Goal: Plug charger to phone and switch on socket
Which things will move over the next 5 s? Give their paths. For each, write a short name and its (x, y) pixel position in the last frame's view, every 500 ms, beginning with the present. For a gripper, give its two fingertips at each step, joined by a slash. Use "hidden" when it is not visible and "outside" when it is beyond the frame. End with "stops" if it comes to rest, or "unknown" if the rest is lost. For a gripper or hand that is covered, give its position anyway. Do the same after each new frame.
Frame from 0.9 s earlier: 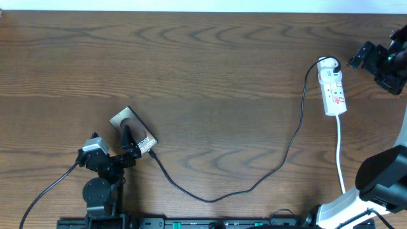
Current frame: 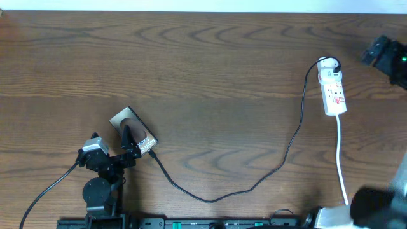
robot's right gripper: (367, 53)/(399, 74) (382, 50)/outside (315, 96)/(353, 99) (293, 130)/(327, 130) stops

